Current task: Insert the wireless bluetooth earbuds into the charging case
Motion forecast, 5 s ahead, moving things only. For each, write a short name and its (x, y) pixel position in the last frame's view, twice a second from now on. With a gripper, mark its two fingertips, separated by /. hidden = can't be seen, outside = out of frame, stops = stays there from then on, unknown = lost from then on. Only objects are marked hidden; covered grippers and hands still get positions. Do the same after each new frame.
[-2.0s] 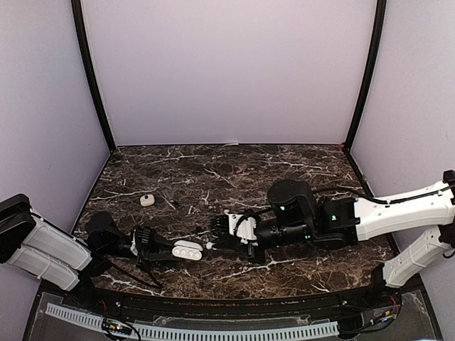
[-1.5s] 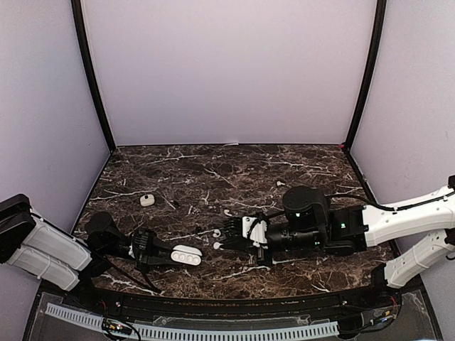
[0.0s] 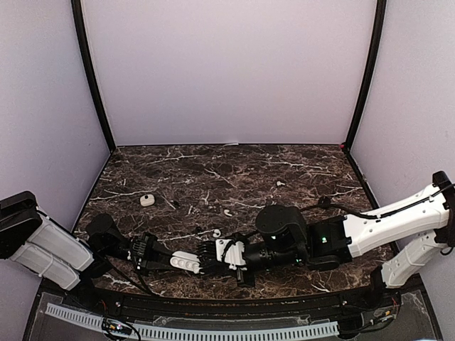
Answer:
white charging case: (186, 261) (186, 259) (186, 257) (186, 258) (186, 258) (186, 249) (186, 240) (184, 233) (183, 228) stops
white earbud: (197, 269) hidden hidden hidden hidden hidden (179, 239) (178, 236) (176, 232) stops
robot's left gripper: (183, 259)/(181, 268) (183, 257)/(182, 266) (184, 256)/(182, 265) (184, 256)/(182, 265) (184, 256)/(182, 265) (184, 256)/(183, 265) (182, 240)/(182, 249) (182, 235)/(182, 243) (178, 228)/(179, 236) stops
robot's right gripper: (201, 270)/(201, 270) (198, 269)/(198, 269) (197, 261)/(197, 260) (195, 262)/(195, 261) (192, 263)/(192, 262) (195, 266)/(196, 260) (224, 230)/(227, 224) (235, 234)/(238, 231) (227, 245)/(230, 244) (218, 239)/(225, 237) (213, 231)/(221, 228)

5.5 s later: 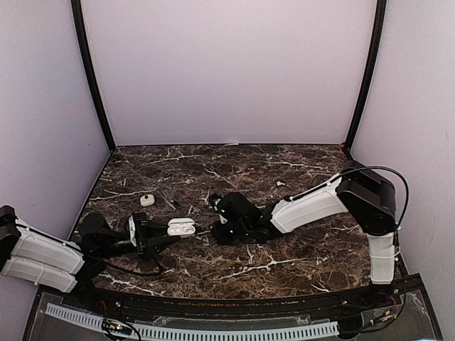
white charging case: (181, 227) (182, 229) (184, 237) (186, 242) (187, 240) (188, 237) (201, 222) (214, 207) (211, 208) (209, 210) (201, 214)
white earbud: (175, 230) (175, 232) (178, 239) (179, 244) (180, 242) (182, 240) (195, 225) (208, 210) hidden hidden hidden
white earbud: hidden hidden hidden (228, 228) (228, 233) (228, 237) (227, 227) (226, 218) (235, 219) (245, 219) (251, 234)
robot's left gripper: (177, 228)/(179, 236) (177, 228)/(179, 236) (180, 236)/(180, 244) (183, 244)/(183, 252) (185, 245)/(184, 253) (184, 237)/(184, 245) (199, 214)/(201, 222) (210, 207)/(212, 215) (214, 208)/(217, 215) (208, 209)/(211, 216) (190, 212)/(193, 218)
robot's right gripper: (213, 231)/(217, 229) (219, 231)/(220, 231) (231, 228)/(231, 227) (231, 229)/(231, 229) (232, 233)/(232, 233) (231, 243)/(232, 243) (225, 233)/(225, 233) (227, 225)/(227, 224) (226, 224)/(226, 224) (245, 221)/(245, 221) (257, 251)/(257, 251)

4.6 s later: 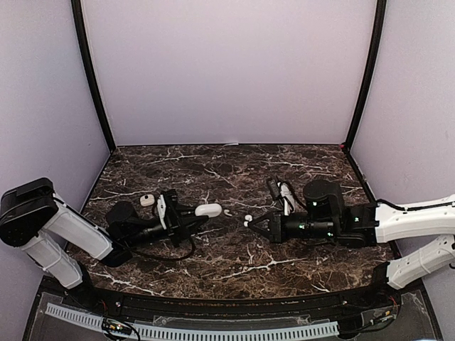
white charging case: (208, 210) (198, 216) (191, 219) (191, 220) (191, 220) (191, 222) (191, 222) (197, 236) (204, 249) stops
white earbud: (247, 220) (252, 240) (255, 254) (253, 256) (246, 256) (244, 255) (240, 257) (239, 257) (239, 257) hidden hidden
robot's left gripper: (203, 209)/(206, 216) (189, 214)/(192, 220) (187, 219)/(190, 225) (187, 219)/(190, 225) (187, 220)/(189, 226) (186, 221)/(189, 227) (186, 221)/(189, 227) (193, 236)/(194, 242) (202, 248)/(201, 254) (203, 251)/(201, 257) (204, 251)/(202, 257)
robot's right gripper: (249, 224)/(250, 224) (257, 254)/(257, 254) (254, 255)/(254, 255) (254, 261)/(255, 261) (247, 259)/(250, 260) (243, 258)/(246, 258) (245, 258)/(249, 258) (236, 232)/(241, 227) (223, 242)/(228, 226) (211, 253)/(214, 238) (208, 258)/(211, 244)

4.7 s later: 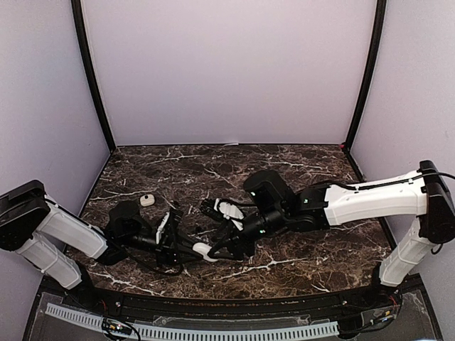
white charging case: (205, 251) (205, 251) (206, 252) (208, 253) (208, 252) (196, 244) (182, 232) (180, 231) stops
white earbud: hidden hidden hidden (200, 253) (200, 252) (189, 244) (175, 232) (174, 231) stops
robot's left gripper: (204, 251)/(202, 257) (204, 251)/(202, 257) (203, 253)/(201, 259) (203, 254)/(201, 261) (204, 254)/(201, 260) (192, 249)/(190, 255) (178, 235)/(178, 240) (174, 231)/(175, 236) stops
robot's right gripper: (209, 256)/(212, 241) (207, 257)/(211, 244) (212, 246)/(216, 235) (219, 239)/(223, 229) (219, 239)/(224, 227) (237, 242)/(239, 224) (238, 261)/(233, 246) (241, 261)/(234, 245) (243, 257)/(238, 245) (241, 256)/(238, 248) (240, 256)/(239, 252)

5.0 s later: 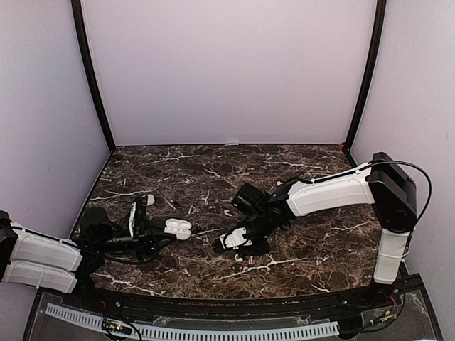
white charging case: (178, 229) (178, 229) (181, 230) (180, 229) (180, 228) (181, 231) (183, 241) (184, 252) (184, 259) stops
white earbud: (172, 229) (172, 229) (174, 231) (174, 229) (173, 228) (174, 232) (176, 242) (177, 252) (177, 258) stops
white earbud: (239, 257) (237, 249) (254, 249) (260, 250) (260, 251) (260, 251) (260, 251) (260, 251) (256, 249) (256, 247) (255, 245)
robot's left gripper: (174, 232)/(175, 237) (174, 232)/(175, 236) (177, 233)/(177, 238) (177, 232)/(177, 237) (175, 230)/(176, 234) (177, 233)/(177, 238) (178, 240)/(177, 246) (181, 252)/(178, 258) (181, 260)/(178, 266) stops
robot's right gripper: (240, 256)/(239, 252) (240, 247)/(239, 245) (256, 248)/(257, 246) (262, 246)/(267, 239) (265, 241)/(273, 236) (272, 250)/(279, 251) (266, 252)/(272, 253) (261, 254)/(266, 255) (257, 251)/(261, 252) (254, 250)/(257, 250) (255, 248)/(257, 248)

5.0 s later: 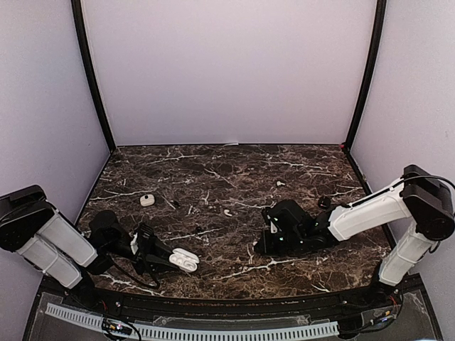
white charging case: (184, 260) (187, 266) (188, 266) (189, 265) (195, 260) (203, 256) (215, 257) (223, 261) (228, 264) stops
white earbud: (177, 260) (180, 266) (181, 267) (182, 266) (188, 260) (196, 256) (208, 255) (216, 259) (221, 261) stops
white earbud: (255, 245) (252, 237) (244, 240) (245, 237) (245, 235) (243, 232) (238, 240) (235, 251) (236, 253) (234, 251) (231, 253)
robot's left gripper: (181, 260)/(178, 267) (184, 265)/(181, 273) (185, 265)/(182, 273) (185, 265)/(183, 273) (191, 260)/(188, 268) (201, 255)/(198, 262) (214, 253)/(210, 257) (216, 264)/(212, 265) (224, 262)/(219, 264) stops
robot's right gripper: (256, 248)/(257, 248) (253, 242)/(253, 242) (246, 245)/(246, 245) (247, 243)/(247, 243) (249, 241)/(250, 240) (247, 233)/(247, 232) (245, 243)/(245, 243) (236, 247)/(236, 247) (241, 251)/(241, 251) (240, 248)/(240, 248) (234, 252)/(233, 252)

